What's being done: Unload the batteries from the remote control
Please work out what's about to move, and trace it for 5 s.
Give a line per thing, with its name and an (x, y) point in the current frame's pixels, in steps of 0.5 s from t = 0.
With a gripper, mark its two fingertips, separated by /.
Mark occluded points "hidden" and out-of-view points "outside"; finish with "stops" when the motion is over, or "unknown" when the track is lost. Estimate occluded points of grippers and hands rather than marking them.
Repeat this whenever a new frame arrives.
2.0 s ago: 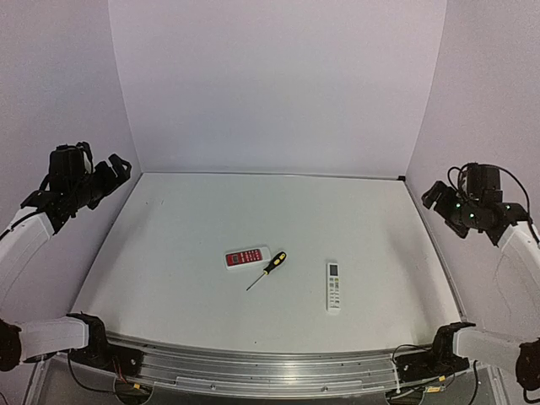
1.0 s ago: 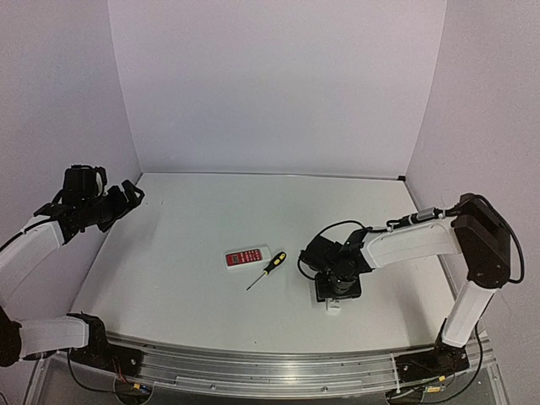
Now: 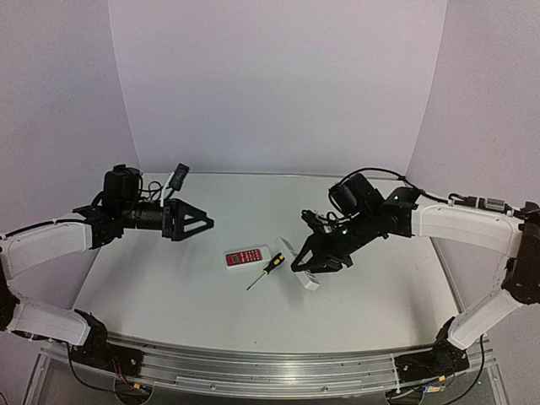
white remote control: (297, 264) (275, 257) (268, 254) (268, 251) (264, 252) (260, 253) (256, 250) (255, 252) (251, 258) (254, 274) (258, 294)
white battery cover: (305, 280) (293, 272) (286, 266) (288, 257) (287, 253) (286, 249) (286, 245) (287, 246) (293, 250) (310, 253) (332, 258)
blue battery: hidden hidden hidden hidden hidden hidden hidden hidden (273, 260) (275, 275) (277, 296)
robot's left gripper: (204, 214)/(211, 222) (245, 230)/(227, 262) (254, 241)/(241, 259) (251, 243)/(247, 248) (243, 264)/(243, 264) (245, 260)/(245, 259) (244, 260)/(244, 259) (240, 259)/(240, 258) (237, 265)/(238, 264) (240, 280)/(242, 279) (244, 297)/(246, 296)
robot's right gripper: (294, 268)/(302, 271) (278, 260)/(282, 266) (268, 256)/(272, 264) (264, 233)/(277, 256) (303, 234)/(320, 243) (279, 256)/(298, 259) (278, 250)/(288, 252) (279, 247)/(288, 248) (290, 251)/(293, 252) (305, 248)/(306, 248) (329, 258)/(329, 258)

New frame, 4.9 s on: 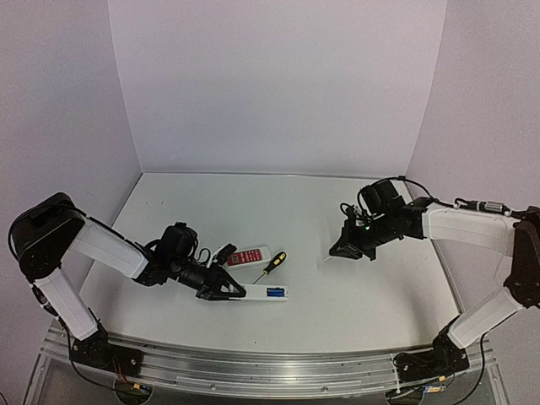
white battery cover: (332, 255) (330, 266) (328, 271) stops
black and yellow screwdriver: (270, 267) (270, 267) (270, 267) (270, 267) (270, 267) (270, 267) (269, 267) (269, 270) (276, 275) (272, 257) (269, 253)
robot's left gripper: (242, 295)/(244, 294) (247, 298)/(249, 296) (236, 305)/(248, 299) (215, 288)/(239, 284) (207, 271)/(233, 267) (203, 280)/(229, 274) (199, 282)/(226, 276) (197, 283)/(223, 276) (195, 279)/(220, 271) (208, 252)/(229, 242) (227, 242)/(243, 227)
robot's right gripper: (331, 252)/(331, 252) (330, 263)/(331, 264) (330, 269)/(338, 277) (339, 259)/(360, 275) (303, 247)/(317, 232) (286, 261)/(285, 237) (281, 270)/(276, 250) (279, 272)/(276, 262) (287, 276)/(285, 271) (289, 251)/(289, 245) (284, 263)/(285, 255)

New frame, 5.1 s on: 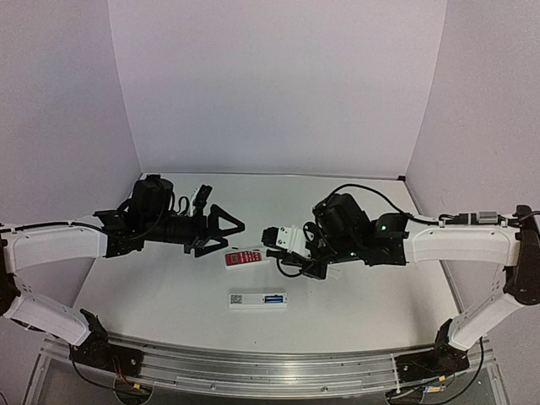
black and yellow screwdriver: (269, 252) (275, 246) (270, 248) (268, 250) (262, 250) (263, 242) (263, 238) (262, 237) (259, 237) (265, 247) (284, 252)
robot's left gripper: (227, 243)/(243, 227) (233, 244)/(243, 231) (240, 238)/(243, 232) (240, 238)/(240, 238) (230, 239)/(230, 239) (228, 230)/(228, 230) (227, 229)/(227, 228) (226, 228)/(226, 228) (223, 227)/(223, 227) (203, 244)/(210, 234) (196, 292)/(209, 275)
robot's right gripper: (284, 260)/(285, 252) (280, 252)/(282, 244) (281, 254)/(282, 246) (278, 259)/(284, 239) (279, 245)/(300, 236) (271, 248)/(288, 251) (265, 235)/(275, 242) (263, 236)/(268, 242) (261, 236)/(261, 237) (268, 248)/(270, 248) (282, 249)/(284, 250)

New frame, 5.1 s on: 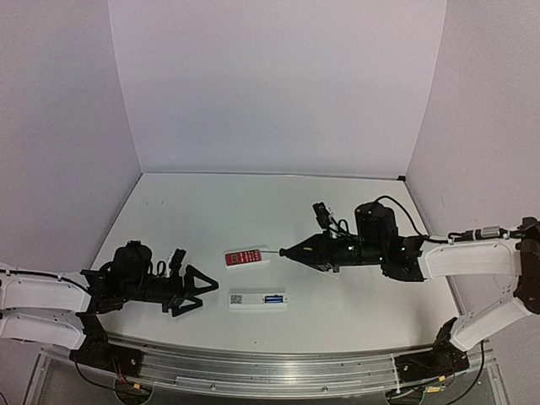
white remote control: (258, 300) (258, 300) (262, 297) (277, 295) (284, 295) stops
black and yellow screwdriver: (287, 253) (313, 261) (334, 257) (341, 265) (350, 268) (343, 268) (315, 280) (308, 282) stops
robot's left gripper: (201, 302)/(216, 285) (229, 311)/(247, 295) (251, 302)/(269, 288) (277, 284)/(296, 274) (292, 288)/(307, 280) (275, 263)/(299, 259) (228, 287)/(247, 282) (240, 294)/(252, 289) (248, 294)/(256, 291) (254, 292)/(257, 291) (255, 293)/(259, 292)
robot's right gripper: (288, 254)/(290, 255) (316, 264)/(319, 265) (330, 257)/(334, 258) (336, 268)/(340, 269) (348, 269)/(351, 269) (341, 269)/(345, 270) (309, 281)/(313, 282) (304, 282)/(308, 282) (302, 284)/(306, 283) stops

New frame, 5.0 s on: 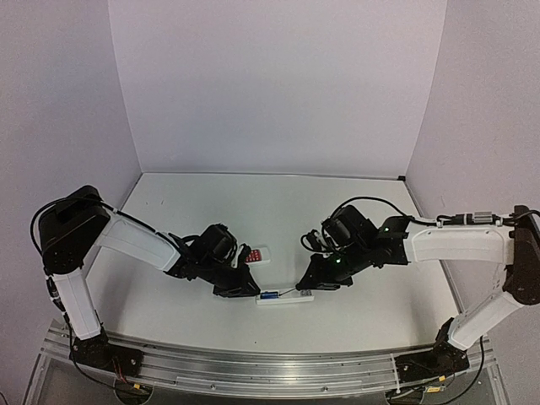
white remote control: (285, 295) (285, 295) (285, 295) (285, 295) (285, 295) (285, 296) (284, 295) (279, 290) (269, 279) stops
black and yellow screwdriver: (305, 285) (305, 284) (304, 284) (304, 285) (305, 286) (305, 287) (305, 288) (301, 287) (279, 280) (302, 276) (303, 274)
robot's left gripper: (255, 293)/(259, 293) (255, 293)/(258, 293) (255, 294)/(258, 293) (255, 294)/(258, 294) (255, 294)/(258, 294) (255, 295)/(258, 294) (255, 297)/(257, 297) (253, 300)/(254, 300) (255, 307)/(256, 307) stops
robot's right gripper: (302, 286)/(305, 286) (301, 286)/(305, 286) (300, 286)/(303, 287) (300, 286)/(304, 287) (300, 287)/(304, 288) (299, 288)/(303, 289) (300, 290)/(303, 292) (295, 285)/(297, 287) (280, 278)/(282, 280) (308, 272)/(311, 273) (298, 274)/(302, 273)

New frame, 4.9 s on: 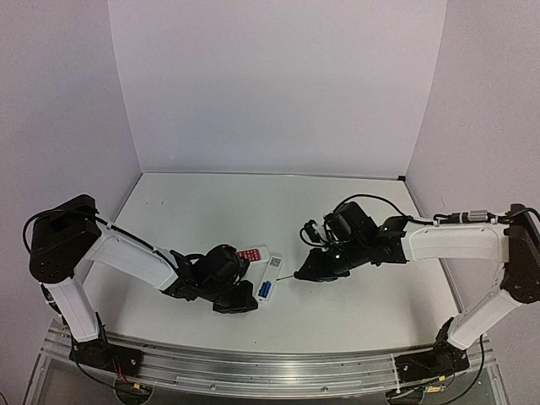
white remote control: (269, 279) (269, 279) (270, 281) (270, 281) (270, 281) (270, 281) (269, 274) (266, 261) (262, 260) (268, 251) (281, 248)
black and yellow screwdriver: (305, 273) (296, 275) (292, 280) (304, 275) (328, 275) (353, 274) (359, 275) (359, 276) (359, 275) (360, 273) (364, 275)
blue battery: (262, 289) (262, 289) (262, 290) (262, 290) (262, 290) (262, 290) hidden hidden hidden (205, 321) (203, 330)
robot's left gripper: (255, 306)/(256, 306) (255, 306)/(256, 306) (255, 305)/(256, 305) (249, 302)/(256, 301) (260, 253)/(294, 256) (256, 275)/(281, 281) (266, 277)/(277, 279) (267, 259)/(272, 257) (265, 255)/(266, 250) (270, 249)/(271, 243) (283, 235)/(291, 232)
robot's right gripper: (300, 276)/(303, 275) (292, 277)/(295, 276) (288, 280)/(292, 280) (298, 280)/(301, 280) (338, 276)/(341, 276) (352, 274)/(356, 275) (354, 276)/(358, 277) (354, 278)/(358, 278) (354, 276)/(357, 277) (355, 274)/(359, 275) (359, 275)/(363, 276)

